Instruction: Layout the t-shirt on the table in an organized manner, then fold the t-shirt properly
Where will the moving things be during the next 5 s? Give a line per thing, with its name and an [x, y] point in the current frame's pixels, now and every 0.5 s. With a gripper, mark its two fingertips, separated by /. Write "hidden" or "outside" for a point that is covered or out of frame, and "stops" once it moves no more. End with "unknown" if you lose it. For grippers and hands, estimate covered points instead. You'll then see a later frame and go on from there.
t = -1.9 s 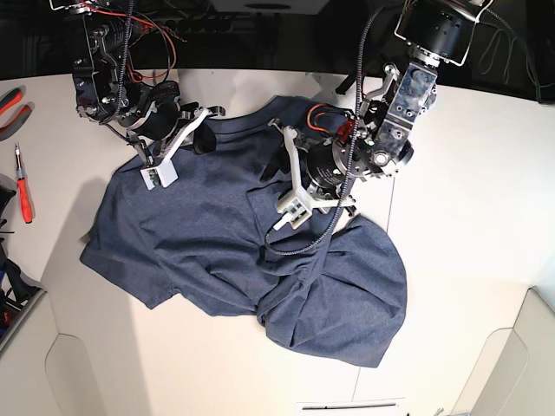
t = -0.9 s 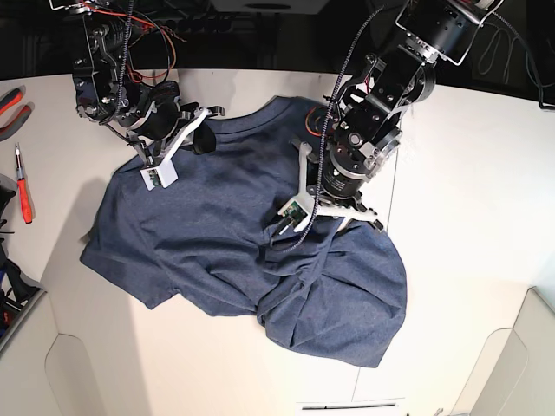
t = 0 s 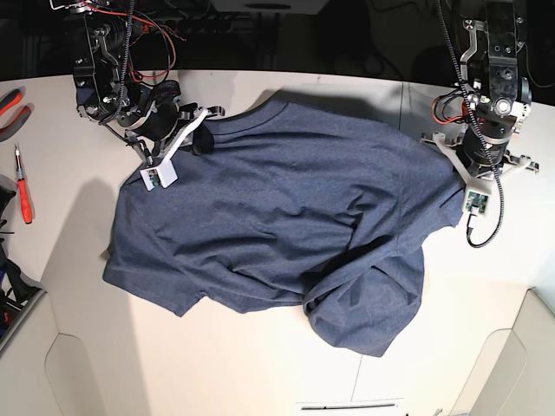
blue t-shirt: [284, 215] [279, 208] [274, 202] [271, 198] stops
robot's left gripper: [458, 187]/[457, 187] [465, 176]/[444, 169] [446, 176]/[425, 169] [383, 272]/[361, 260] [291, 290]/[270, 271] [316, 282]/[297, 266] [306, 313]/[298, 307] [340, 308]/[328, 298] [306, 308]/[289, 295] [308, 285]/[292, 273] [350, 293]/[349, 292]
robot's right gripper: [194, 116]/[193, 116] [174, 127]/[173, 127] [125, 195]/[125, 195] [225, 231]/[211, 233] [228, 195]/[216, 198] [228, 194]/[216, 197] [229, 186]/[217, 189] [229, 182]/[217, 185] stops

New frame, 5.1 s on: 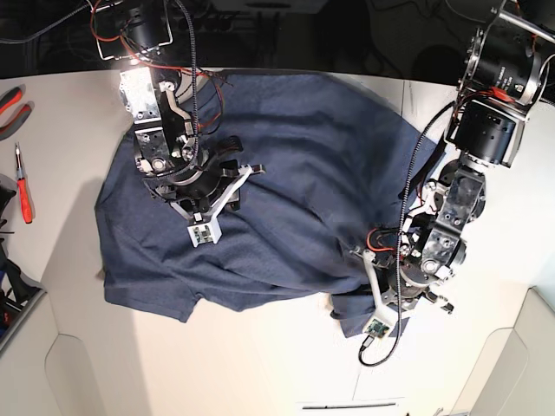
blue t-shirt: [271, 194] [274, 194] [283, 192] [276, 184] [276, 184] [276, 184] [276, 184] [276, 184] [277, 184] [283, 186] [283, 184]
robot's left gripper: [374, 294]/[372, 292] [436, 276]/[434, 276] [471, 220]/[469, 220] [486, 202]/[466, 198] [441, 281]/[420, 272] [421, 302]/[405, 289] [413, 291]/[397, 279] [425, 290]/[404, 274] [432, 285]/[431, 284] [511, 288]/[509, 288] [511, 213]/[510, 213]
robot's right gripper: [225, 179]/[212, 181] [221, 176]/[208, 179] [220, 176]/[207, 179] [208, 203]/[194, 206] [281, 300]/[266, 302] [279, 258]/[272, 261] [276, 255]/[270, 257] [276, 255]/[270, 257] [276, 255]/[270, 258] [268, 253]/[262, 254] [268, 252]/[262, 254]

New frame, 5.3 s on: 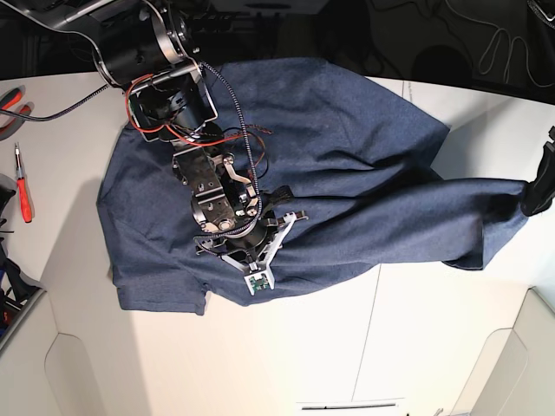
blue t-shirt: [284, 183] [277, 180] [271, 177] [271, 175] [271, 175] [271, 177] [271, 183] [272, 188] [267, 185] [259, 177] [258, 176]
robot's left gripper: [526, 207]/[526, 207] [487, 122]/[486, 121] [420, 106]/[419, 105] [521, 216]/[500, 213] [448, 261]/[432, 262] [392, 238]/[373, 228] [378, 235]/[376, 234] [414, 268]/[412, 267] [322, 247]/[321, 245] [320, 181]/[309, 169] [358, 276]/[343, 264]
robot's right gripper: [267, 252]/[261, 254] [267, 252]/[261, 254] [267, 252]/[262, 254] [268, 253]/[262, 254] [268, 252]/[262, 254] [266, 253]/[260, 255] [257, 293]/[251, 295] [247, 189]/[244, 190] stops

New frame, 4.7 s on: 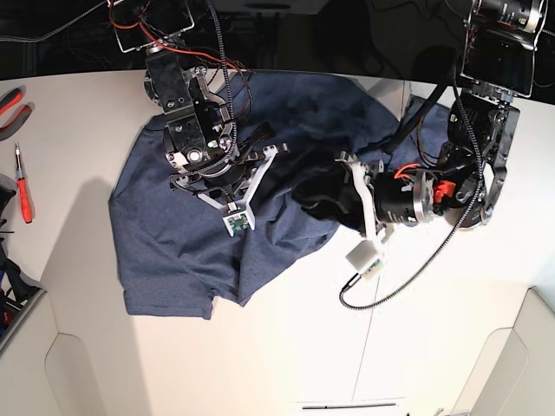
blue t-shirt: [258, 176] [258, 177] [258, 177] [265, 207] [263, 212] [258, 208] [258, 207] [276, 227] [295, 230] [303, 228] [302, 228]
robot's left gripper: [311, 203]/[300, 190] [377, 268]/[357, 256] [364, 227]/[360, 225] [429, 314]/[428, 313] [451, 318]/[431, 312] [408, 272]/[390, 264] [379, 252]/[358, 239] [378, 304]/[376, 303] outside [370, 386]/[351, 379] [347, 259]/[346, 259]
robot's right gripper: [244, 188]/[242, 188] [243, 188]/[241, 189] [243, 188]/[241, 189] [244, 188]/[241, 189] [244, 188]/[242, 188] [244, 188]/[241, 188] [243, 188]/[241, 188] [243, 187]/[241, 188] [244, 186]/[242, 186] [239, 201]/[236, 201] [170, 279]/[170, 279]

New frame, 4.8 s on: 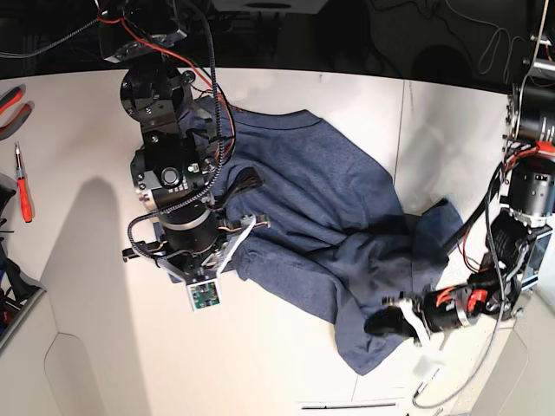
blue t-shirt: [303, 228] [302, 227] [301, 226] [294, 225] [276, 225] [261, 223] [248, 221] [240, 220] [240, 220] [240, 218] [241, 214]
robot's left gripper: [366, 322]/[365, 322] [325, 212]/[325, 212] [320, 170]/[320, 170] [317, 155]/[316, 155] [317, 141]/[317, 141] [271, 99]/[271, 99] [232, 149]/[232, 149] [387, 237]/[368, 224] [400, 200]/[380, 188] [400, 189]/[380, 176] [426, 183]/[424, 182]
robot's right gripper: [205, 283]/[204, 283] [143, 250]/[143, 250] [65, 224]/[64, 224] [173, 282]/[173, 282] [147, 249]/[146, 249] [107, 273]/[106, 273] [206, 315]/[205, 315] [342, 183]/[341, 183] [321, 132]/[321, 132] [306, 112]/[306, 112] [282, 103]/[282, 103]

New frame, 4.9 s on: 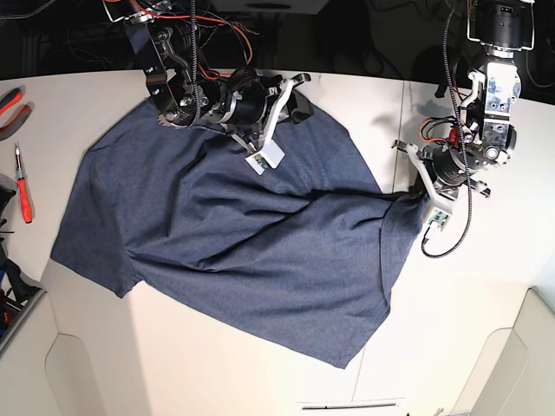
blue t-shirt: [240, 214] [242, 215] [244, 214] [261, 206] [272, 202] stops
robot's left gripper: [412, 185]/[410, 183] [443, 251]/[441, 250] [459, 307]/[457, 306] [472, 296]/[470, 295] [502, 273]/[490, 269] [466, 293]/[464, 293] [385, 328]/[384, 327] [393, 297]/[392, 297] [459, 287]/[458, 286] [443, 268]/[442, 267] [429, 246]/[428, 246]
robot's right gripper: [288, 105]/[287, 105] [261, 94]/[261, 95] [241, 77]/[240, 77] [211, 56]/[211, 56] [207, 50]/[207, 51] [235, 170]/[235, 170] [263, 128]/[263, 128] [227, 103]/[226, 103] [216, 105]/[216, 106] stops

